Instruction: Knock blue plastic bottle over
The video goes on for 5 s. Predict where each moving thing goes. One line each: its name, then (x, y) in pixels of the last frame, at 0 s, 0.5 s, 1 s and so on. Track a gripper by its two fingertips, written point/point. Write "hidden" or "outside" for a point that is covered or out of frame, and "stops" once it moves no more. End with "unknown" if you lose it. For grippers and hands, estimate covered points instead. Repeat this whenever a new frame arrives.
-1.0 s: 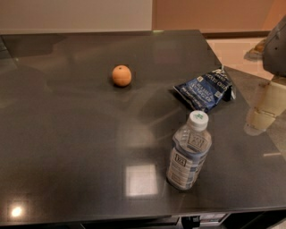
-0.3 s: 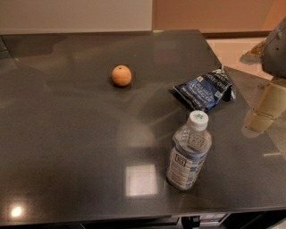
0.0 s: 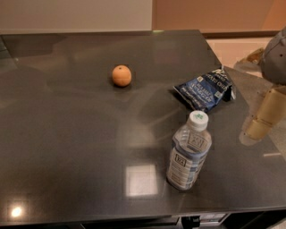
clear plastic bottle with blue label: (189, 152) (189, 152) (189, 152) (189, 152) (189, 152) (188, 149) (186, 140) (179, 128) (172, 118) (165, 116) (157, 115)
robot gripper with beige fingers: (244, 143)/(235, 67) (231, 162)/(217, 82) (221, 178)/(204, 94) (215, 188)/(196, 99) (207, 196)/(188, 104) (189, 172)/(180, 119) (180, 153)/(177, 117) (172, 139)/(170, 109) (162, 127)/(161, 99) (157, 126)/(158, 99) (150, 127)/(151, 101)

